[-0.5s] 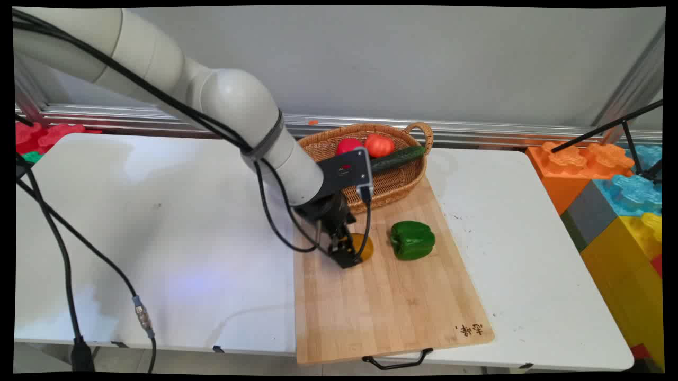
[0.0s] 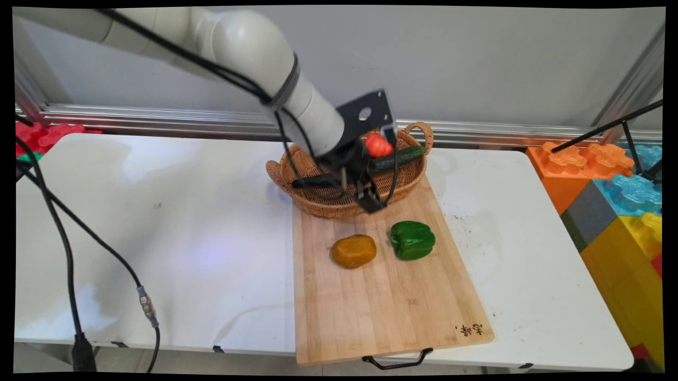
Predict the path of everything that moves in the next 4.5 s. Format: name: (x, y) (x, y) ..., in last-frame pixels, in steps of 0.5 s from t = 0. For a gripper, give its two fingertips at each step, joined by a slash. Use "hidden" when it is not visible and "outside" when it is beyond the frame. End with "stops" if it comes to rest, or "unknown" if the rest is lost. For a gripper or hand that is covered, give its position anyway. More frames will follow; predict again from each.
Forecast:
long green cucumber: (360, 170) (360, 170) (360, 170) (360, 172) (363, 169) (378, 157) (393, 179) (392, 237) (385, 285) (385, 297)
black robot gripper: (376, 210)/(370, 174) (379, 196)/(370, 166) (382, 183)/(371, 159) (380, 181)/(371, 162) (381, 176)/(375, 160) (397, 164)/(392, 147) (411, 188)/(407, 170) (406, 250)/(403, 230) (400, 299)/(398, 277) (397, 313)/(396, 290)

